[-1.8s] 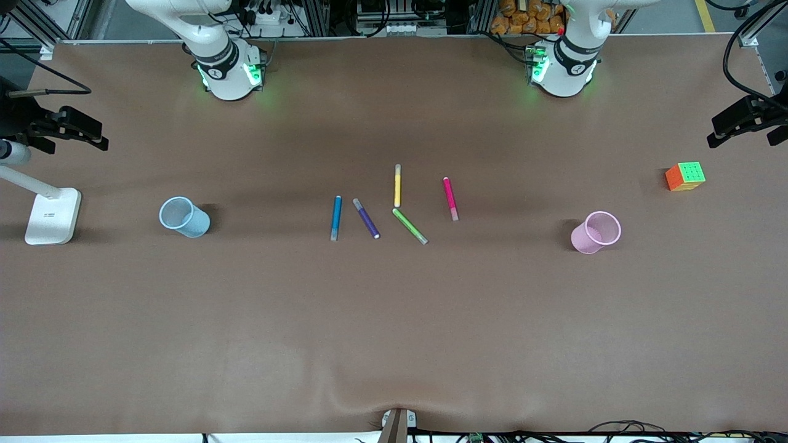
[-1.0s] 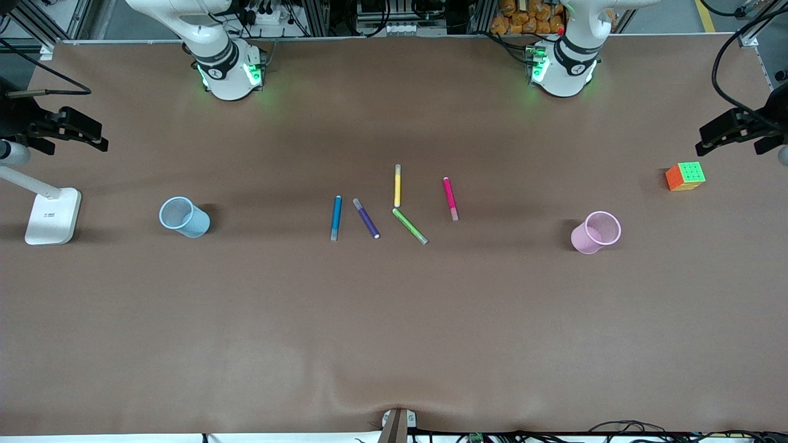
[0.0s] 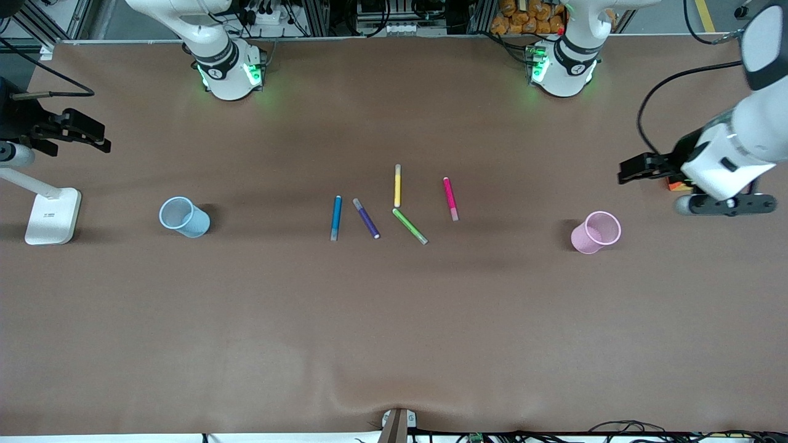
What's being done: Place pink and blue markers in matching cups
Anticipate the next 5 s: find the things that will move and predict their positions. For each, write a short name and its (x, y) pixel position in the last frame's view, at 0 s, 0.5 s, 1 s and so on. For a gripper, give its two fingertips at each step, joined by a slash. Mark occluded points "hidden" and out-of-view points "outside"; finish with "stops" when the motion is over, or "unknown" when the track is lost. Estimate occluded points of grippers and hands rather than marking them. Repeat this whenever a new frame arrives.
pink marker: (451, 198) (451, 198) (451, 198) (451, 198) (451, 198) (451, 198) (451, 198) (453, 199) (469, 203) (521, 217) hidden
robot's left gripper: (622, 181)/(668, 180) (574, 195)/(617, 192) (528, 210)/(568, 205) (487, 215)/(523, 208) (452, 216)/(484, 208) (441, 221)/(471, 213) (444, 225)/(465, 219) (453, 222)/(458, 221) (473, 226)/(479, 225) (533, 246)/(539, 245) (584, 253)/(591, 252)
robot's right gripper: (59, 151)/(108, 148) (60, 153)/(109, 149) (61, 154)/(109, 150) (61, 154)/(110, 151) (61, 154)/(110, 151) (62, 154)/(110, 151) (63, 154)/(112, 151) (73, 159)/(120, 155) (146, 202)/(189, 194) (233, 236)/(272, 231) (276, 245)/(312, 241)

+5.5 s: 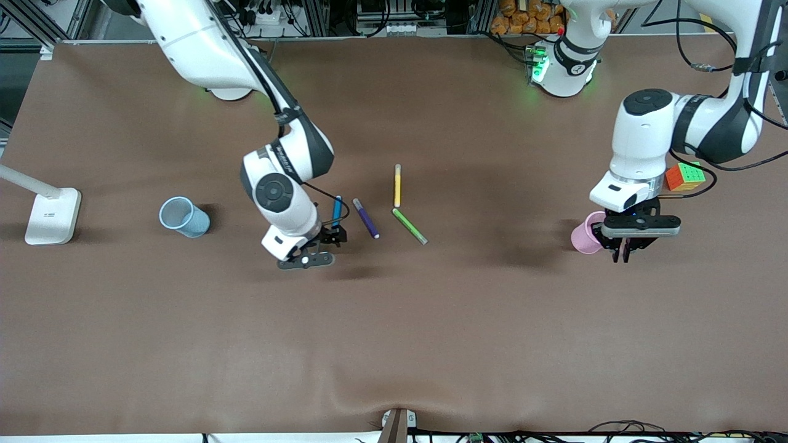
pink marker: (623, 245) (620, 242) (612, 240) (601, 237) stops
blue marker: (336, 218) (336, 218) (336, 218) (336, 218) (314, 220) (274, 224) (234, 229) (205, 224) (181, 216) stops
robot's left gripper: (618, 259)/(625, 259) (614, 256)/(622, 256) (607, 255)/(614, 255) (600, 256)/(615, 256) (600, 261)/(641, 261) (598, 280)/(639, 280) (605, 289)/(649, 291) (603, 286)/(648, 288) (614, 271)/(662, 273) (625, 246)/(677, 248) (657, 197)/(712, 198)
robot's right gripper: (303, 248)/(336, 244) (318, 239)/(348, 234) (319, 237)/(349, 231) (321, 234)/(348, 230) (333, 234)/(338, 233) (301, 244)/(307, 242) (235, 247)/(240, 243) (203, 228)/(207, 222) (184, 217)/(185, 210) (180, 221)/(180, 214) (181, 218)/(181, 205)

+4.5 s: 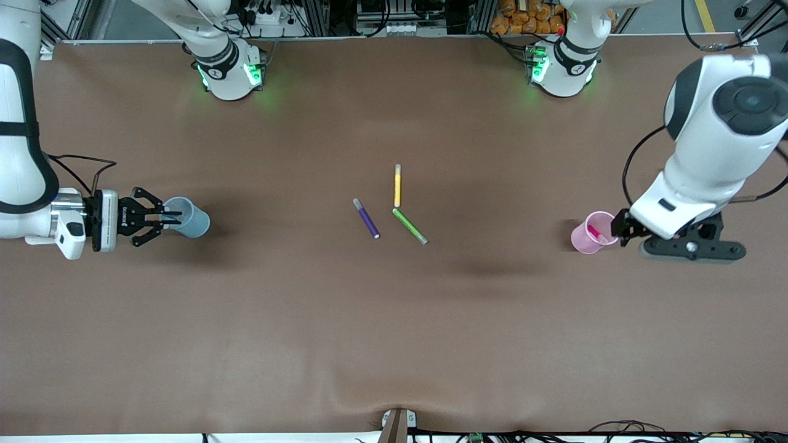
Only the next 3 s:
robot's left gripper: (626, 244)/(679, 246) (659, 195)/(715, 195) (693, 156)/(754, 158) (717, 142)/(775, 148) (709, 139)/(764, 142) stops
robot's right gripper: (180, 221)/(180, 214) (181, 219)/(181, 204) (171, 228)/(175, 193) (144, 218)/(162, 185) (92, 214)/(129, 190) (75, 176)/(122, 167) (48, 150)/(97, 149)

